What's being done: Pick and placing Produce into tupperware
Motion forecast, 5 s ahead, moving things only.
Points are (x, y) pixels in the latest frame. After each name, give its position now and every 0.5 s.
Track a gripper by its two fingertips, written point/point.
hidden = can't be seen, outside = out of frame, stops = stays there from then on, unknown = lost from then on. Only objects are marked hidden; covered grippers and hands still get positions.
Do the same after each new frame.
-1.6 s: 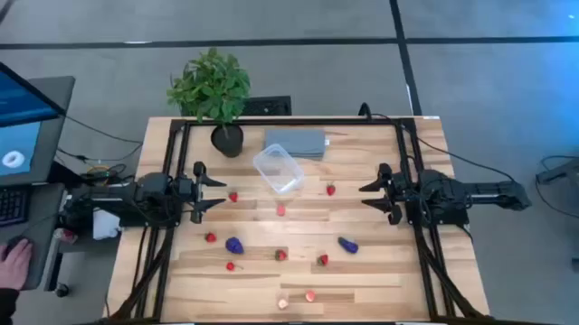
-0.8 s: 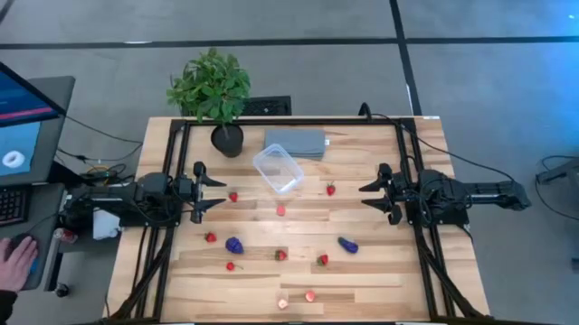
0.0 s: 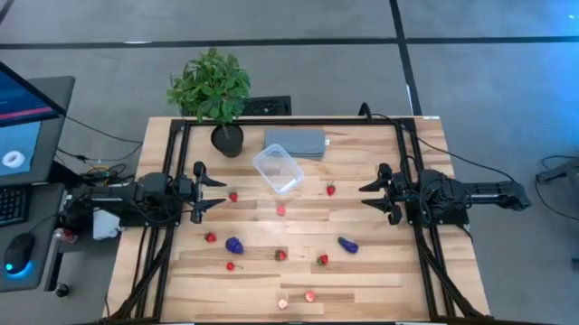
robot's left gripper: (227, 186)/(227, 199) (227, 186)/(227, 199) (227, 186)/(227, 199) (227, 186)/(227, 199) (227, 186)/(227, 199) (227, 186)/(227, 199) (227, 185)/(227, 198) (227, 184)/(225, 190) (225, 174)/(224, 176) (227, 182)/(225, 185) (226, 189)/(221, 194)
robot's right gripper: (361, 202)/(359, 190) (361, 202)/(359, 190) (361, 202)/(359, 190) (361, 202)/(359, 190) (361, 202)/(359, 190) (361, 202)/(359, 189) (367, 194)/(362, 185) (373, 188)/(366, 182) (369, 173)/(365, 169) (370, 169)/(366, 166) (376, 171)/(370, 165)

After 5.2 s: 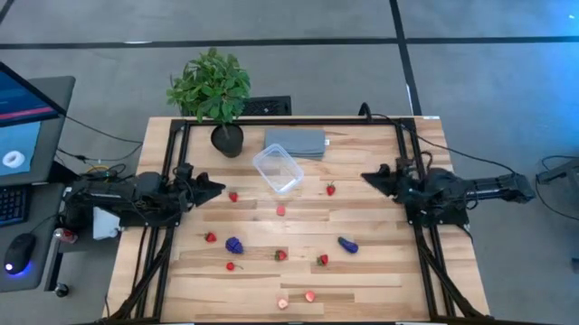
robot's left gripper: (226, 187)/(222, 192) (223, 191)/(223, 200) (233, 199)/(236, 207) (242, 202)/(246, 206) (226, 197)/(233, 198) (240, 191)/(246, 193) (240, 192)/(245, 195) (237, 194)/(243, 198) (228, 192)/(236, 196) (225, 186)/(237, 189) (224, 190)/(236, 194)
robot's right gripper: (362, 181)/(359, 177) (349, 189)/(350, 183) (348, 190)/(349, 185) stops

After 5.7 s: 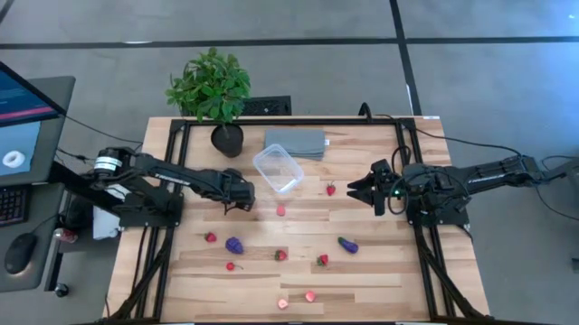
robot's left gripper: (229, 193)/(241, 198) (231, 189)/(242, 195) (231, 191)/(242, 197) (231, 191)/(242, 197) (231, 192)/(241, 198) (231, 196)/(242, 203) (231, 196)/(242, 202) (233, 197)/(240, 201) (236, 197)/(242, 201) (242, 200)/(248, 204) (252, 203)/(257, 208)

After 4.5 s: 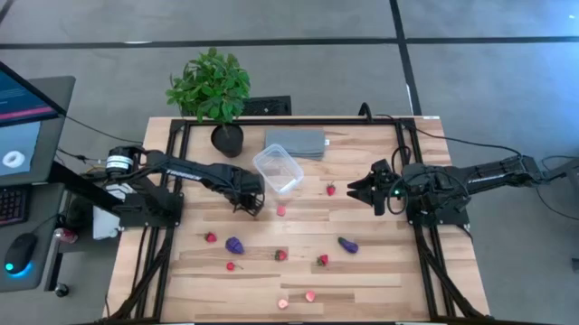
robot's left gripper: (242, 200)/(248, 204) (252, 203)/(257, 208) (266, 192)/(271, 198) (273, 173)/(278, 179) (273, 158)/(278, 164) (276, 157)/(281, 162) (281, 168)/(286, 173) (279, 166)/(285, 173) (281, 174)/(287, 184) (261, 174)/(267, 186) (236, 180)/(245, 191)

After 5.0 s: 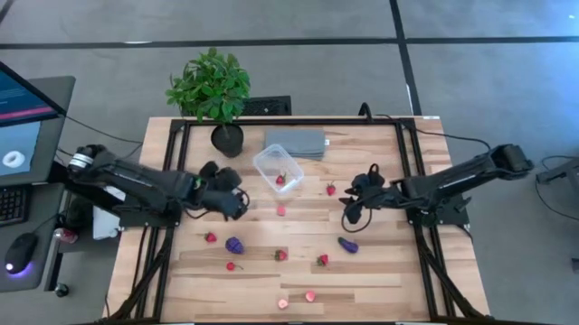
robot's left gripper: (236, 180)/(245, 191) (226, 187)/(234, 197) stops
robot's right gripper: (339, 199)/(345, 191) (334, 199)/(342, 191) (332, 191)/(342, 187) (332, 186)/(343, 182) (325, 189)/(337, 184) stops

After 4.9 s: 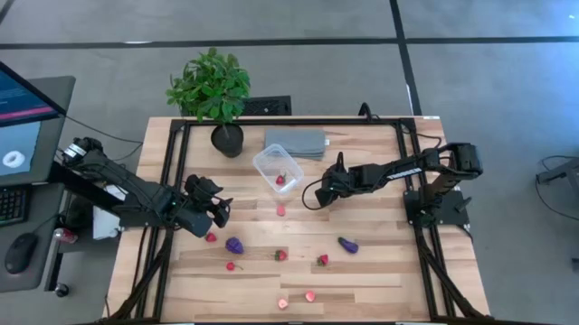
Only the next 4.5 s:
red strawberry: hidden hidden hidden (318, 174) (309, 165) (295, 165) (282, 164) (274, 161) stops
robot's right gripper: (327, 192)/(335, 188) (324, 192)/(331, 188) (317, 189)/(324, 185) (315, 177)/(321, 172) (306, 168)/(312, 163) (296, 170)/(302, 164) (278, 167)/(284, 160) (271, 165)/(277, 159) stops

